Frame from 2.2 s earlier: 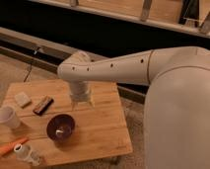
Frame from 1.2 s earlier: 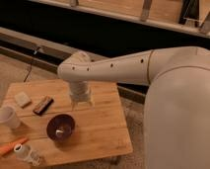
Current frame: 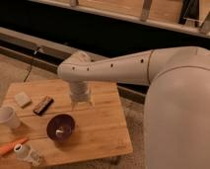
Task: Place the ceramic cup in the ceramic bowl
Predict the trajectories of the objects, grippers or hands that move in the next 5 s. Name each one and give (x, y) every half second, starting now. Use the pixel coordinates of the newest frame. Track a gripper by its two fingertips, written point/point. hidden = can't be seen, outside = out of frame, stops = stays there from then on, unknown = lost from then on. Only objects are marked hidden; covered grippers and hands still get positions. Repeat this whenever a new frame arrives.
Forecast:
robot's right gripper: (73, 111)/(94, 109) (73, 111)/(94, 109) (67, 112)/(88, 109) (48, 113)/(69, 107) (20, 117)/(43, 107) (0, 118)/(25, 107) outside/(14, 106) outside/(16, 106) outside/(21, 105) (6, 119)/(25, 110) (13, 118)/(17, 116)

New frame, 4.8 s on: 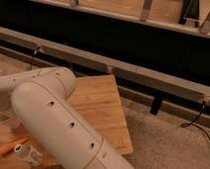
white cup: (8, 118) (10, 120) (9, 118) (17, 117) (26, 115) (36, 120) (46, 124) (50, 125) (53, 125) (55, 125) (55, 125)
robot's right gripper: (10, 119)/(20, 114) (14, 117)/(16, 116) (15, 113)/(17, 113) (22, 110)/(24, 109) (33, 110)/(35, 109) (46, 114)/(48, 113) (53, 120)/(55, 120) (59, 123)/(60, 122) (61, 123)/(63, 123) (56, 126)/(70, 122) (52, 126)/(76, 119)

